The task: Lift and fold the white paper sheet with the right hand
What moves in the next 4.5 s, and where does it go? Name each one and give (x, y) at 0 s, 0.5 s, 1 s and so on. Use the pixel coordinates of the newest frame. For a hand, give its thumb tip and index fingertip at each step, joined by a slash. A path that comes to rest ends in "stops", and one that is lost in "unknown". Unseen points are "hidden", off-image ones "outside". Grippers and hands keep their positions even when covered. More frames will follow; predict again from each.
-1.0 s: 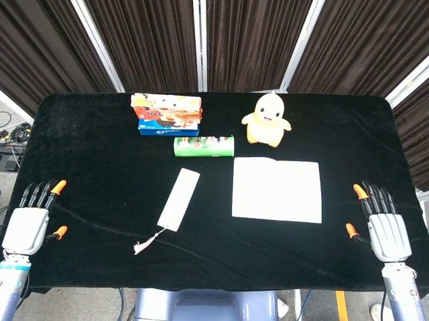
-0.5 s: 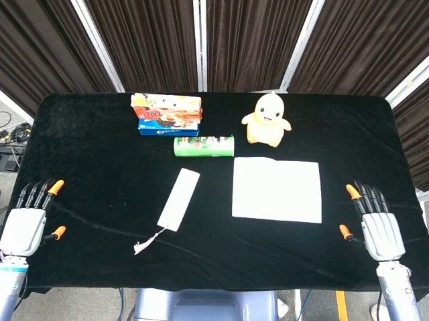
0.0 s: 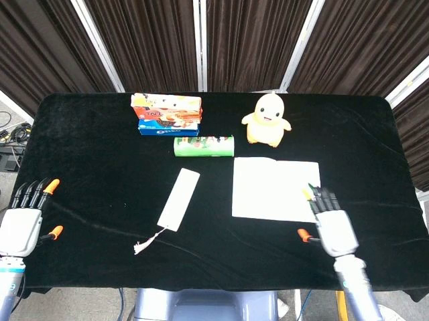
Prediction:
white paper notebook: (277, 190) (277, 190) (277, 190) (277, 190) (277, 190) (277, 189) (278, 184) (286, 178) (301, 173) (309, 172)
left robot hand: (62, 227)/(58, 180) (58, 225)/(53, 178) (54, 221)/(46, 175) (53, 221)/(45, 174) (53, 221)/(44, 173) (53, 221)/(44, 173) (56, 222)/(48, 175) (57, 222)/(49, 175) (61, 223)/(55, 176) (63, 223)/(57, 176)
right robot hand: (300, 230)/(304, 190) (262, 228)/(263, 188) (259, 223)/(260, 185) (261, 221)/(262, 183) (258, 220)/(261, 185) (257, 215)/(262, 181) (260, 207)/(268, 173) (274, 199)/(280, 170) (299, 195)/(311, 166) (314, 192)/(330, 163)

